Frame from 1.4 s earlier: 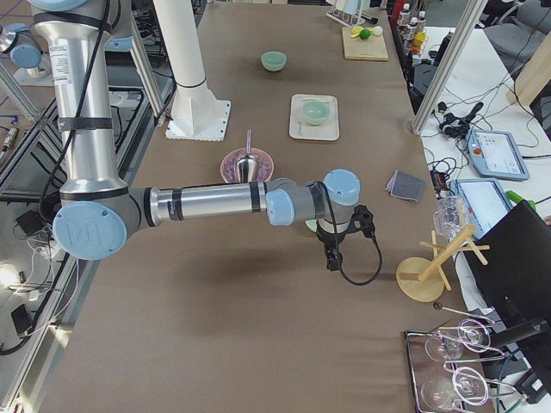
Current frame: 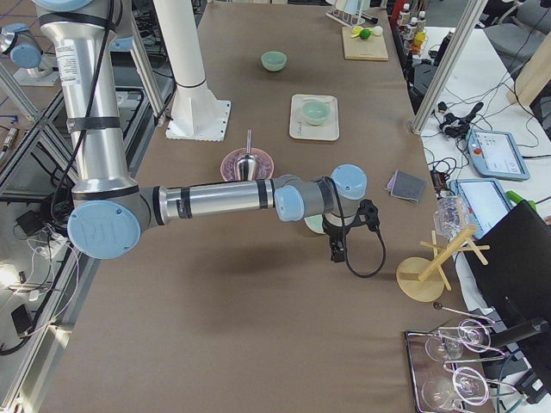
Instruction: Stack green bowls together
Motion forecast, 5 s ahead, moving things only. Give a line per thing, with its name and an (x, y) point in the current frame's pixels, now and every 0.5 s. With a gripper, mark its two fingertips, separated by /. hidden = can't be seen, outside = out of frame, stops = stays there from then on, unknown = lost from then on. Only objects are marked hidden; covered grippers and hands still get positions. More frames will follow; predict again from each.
green bowl: (320, 220) (320, 220) (320, 220) (320, 219) (319, 218) (318, 216) (320, 212) (330, 195) (341, 168) (341, 146) (339, 127)
green bowl: (274, 60) (274, 60) (274, 60) (274, 60) (274, 60) (274, 60) (272, 61) (277, 65) (293, 75) (310, 91) (313, 99)
right gripper: (335, 262)/(341, 262) (335, 253)/(342, 252) (336, 244)/(342, 243) (335, 237)/(341, 236) (332, 233)/(338, 233) (330, 229)/(335, 230) (331, 223)/(335, 225) (340, 206)/(344, 209) (350, 179)/(354, 181) (347, 157)/(351, 160) (342, 139)/(346, 141)
left gripper: outside outside outside (288, 38)/(288, 35) (282, 46)/(282, 43) (275, 54)/(276, 52) (272, 58)/(272, 55) (277, 61)/(277, 58) (291, 71)/(292, 68) (308, 85)/(308, 83) (313, 82)/(313, 79)

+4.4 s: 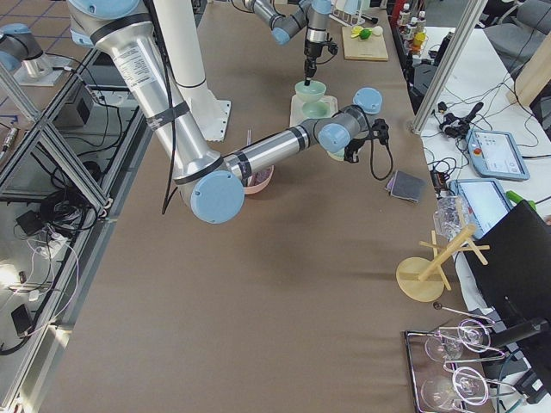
green bowl: (342, 149) (340, 130) (338, 111) (331, 98) (322, 95) (321, 99) (319, 103) stops
green bowl: (310, 90) (313, 98) (315, 105) (317, 109) stops
right gripper: (348, 160)/(352, 163) (343, 141)/(346, 144) (338, 123)/(341, 125) (329, 109)/(332, 111) (324, 112)/(326, 114) (337, 142)/(341, 143) (350, 173)/(355, 173) (358, 205)/(365, 205) (361, 239)/(368, 238) (363, 273)/(371, 272) (364, 287)/(372, 286)
left gripper: (307, 86)/(307, 83) (312, 82)/(312, 80) (317, 79)/(317, 76) (321, 63)/(322, 61) (324, 40)/(325, 38) (324, 37)/(325, 34) (323, 33)/(324, 30) (323, 31)/(324, 28) outside outside outside

